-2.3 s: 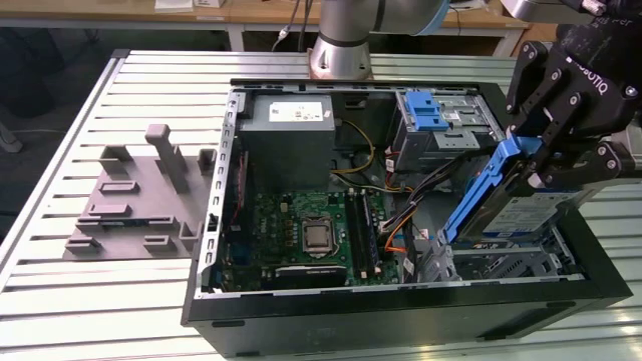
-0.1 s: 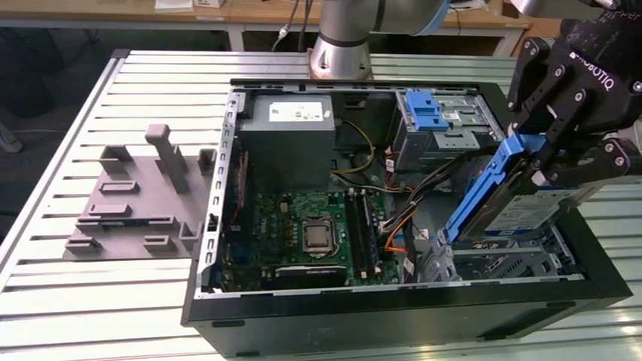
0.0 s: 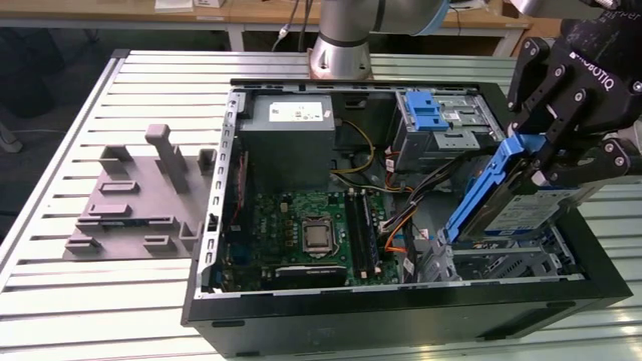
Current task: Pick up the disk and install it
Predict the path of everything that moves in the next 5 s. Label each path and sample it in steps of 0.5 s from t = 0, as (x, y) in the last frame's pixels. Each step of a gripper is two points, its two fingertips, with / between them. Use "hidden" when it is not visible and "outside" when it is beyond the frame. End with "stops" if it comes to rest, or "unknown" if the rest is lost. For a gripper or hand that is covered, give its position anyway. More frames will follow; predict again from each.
hard disk in blue caddy: (516, 196) (515, 198) (513, 201) (510, 205) (503, 218) (496, 231) (489, 244) (482, 257) (480, 263) stops
gripper: (507, 165)/(519, 189) (507, 168)/(519, 193) (505, 171)/(517, 196) (502, 175)/(514, 199) (498, 180)/(510, 204) (495, 184)/(506, 208) (492, 187)/(503, 212) (488, 189)/(501, 219) (485, 197)/(495, 220) (486, 208)/(489, 215) (485, 213)/(486, 214)

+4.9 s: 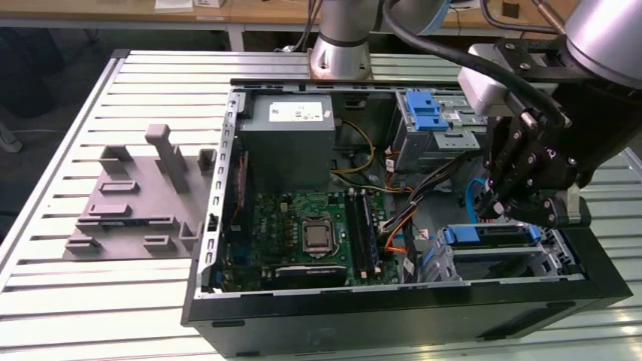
gripper: (485, 213)/(486, 214) (484, 214)/(485, 216) (483, 216)/(483, 217) (484, 216)/(485, 218) (493, 216)/(494, 217) (502, 214)/(503, 216) (513, 213)/(514, 214) (523, 211)/(524, 213) (530, 210)/(531, 212) (532, 208)/(532, 210) (530, 204)/(530, 206)

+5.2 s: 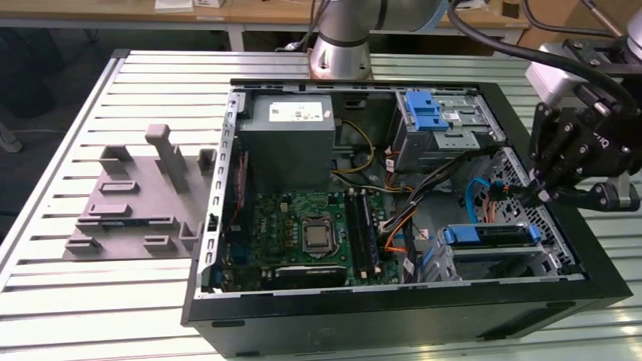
gripper: (528, 202)/(529, 203) (525, 196)/(526, 197) (522, 189)/(523, 191) (522, 186)/(523, 188) (521, 184)/(521, 186) (520, 184)/(520, 185) (516, 180)/(521, 191) (514, 179)/(518, 190) stops

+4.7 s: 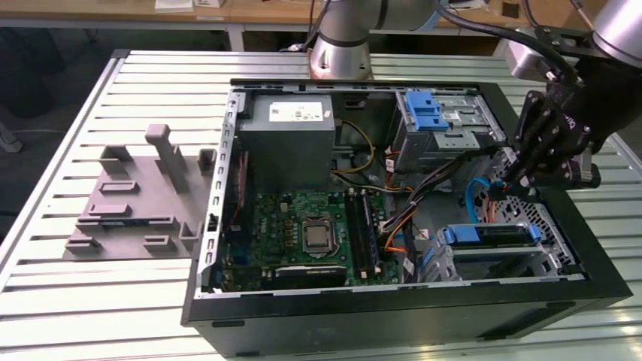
gripper: (510, 181)/(513, 191) (511, 183)/(515, 193) (514, 189)/(516, 194) (514, 190)/(515, 194) (513, 193)/(514, 197) (514, 197)/(516, 201) (514, 200)/(516, 205) (514, 201)/(516, 206) (513, 206)/(515, 211) (512, 211)/(514, 216) (514, 216)/(516, 221)

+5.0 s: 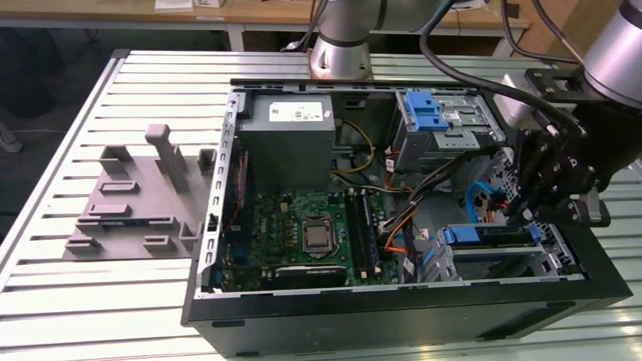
gripper: (514, 216)/(516, 221) (513, 217)/(515, 222) (511, 219)/(513, 224) (509, 220)/(512, 225) (509, 221)/(511, 226) (508, 222)/(510, 227) (507, 222)/(509, 227) stops

